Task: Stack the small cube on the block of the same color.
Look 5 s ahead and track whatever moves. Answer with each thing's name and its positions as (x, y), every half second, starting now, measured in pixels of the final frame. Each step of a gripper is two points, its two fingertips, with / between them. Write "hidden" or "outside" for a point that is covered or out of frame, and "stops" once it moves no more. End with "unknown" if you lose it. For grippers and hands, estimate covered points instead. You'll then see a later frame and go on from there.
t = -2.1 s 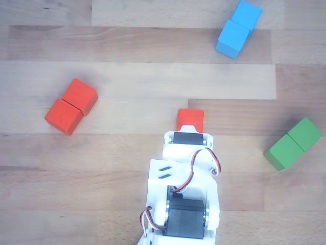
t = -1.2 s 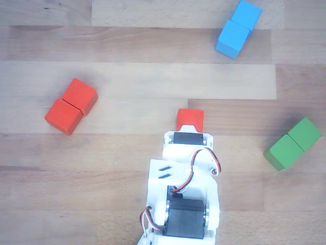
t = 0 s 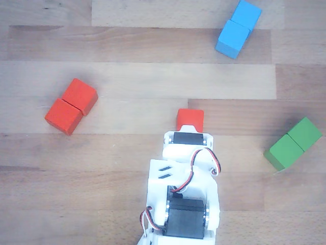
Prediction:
white robot gripper: (187, 126)/(187, 131) (189, 121)/(188, 126) (197, 81)/(197, 87) (190, 72)/(190, 79) (192, 90)/(192, 114) (193, 104)/(191, 140) (192, 107)/(190, 142) (195, 106)/(192, 138) (202, 111)/(197, 139) (205, 119)/(199, 144) (200, 119)/(195, 144)

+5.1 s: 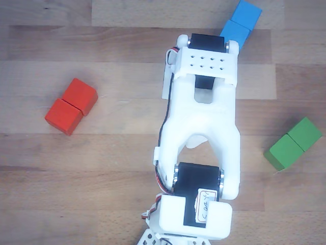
small red cube: hidden hidden (194, 133) hidden hidden hidden (71, 96) hidden hidden hidden hidden
white robot gripper: (199, 119)/(195, 144) (199, 119)/(195, 143) (199, 120)/(195, 143) (169, 97)/(170, 122) (132, 69)/(139, 96) (81, 81)/(94, 103) (65, 84)/(79, 106) (64, 82)/(78, 103) (64, 79)/(80, 101) (64, 77)/(85, 109) (77, 72)/(95, 104)

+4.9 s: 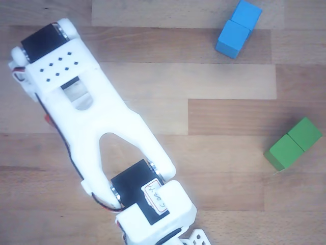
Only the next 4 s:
white robot gripper: (66, 77)/(87, 108) (120, 55)/(131, 89) (183, 30)/(184, 72) (191, 30)/(191, 70) (190, 65)/(189, 94) (188, 91)/(188, 110) (187, 118)/(186, 126) (186, 128)/(186, 133) (186, 128)/(186, 133)

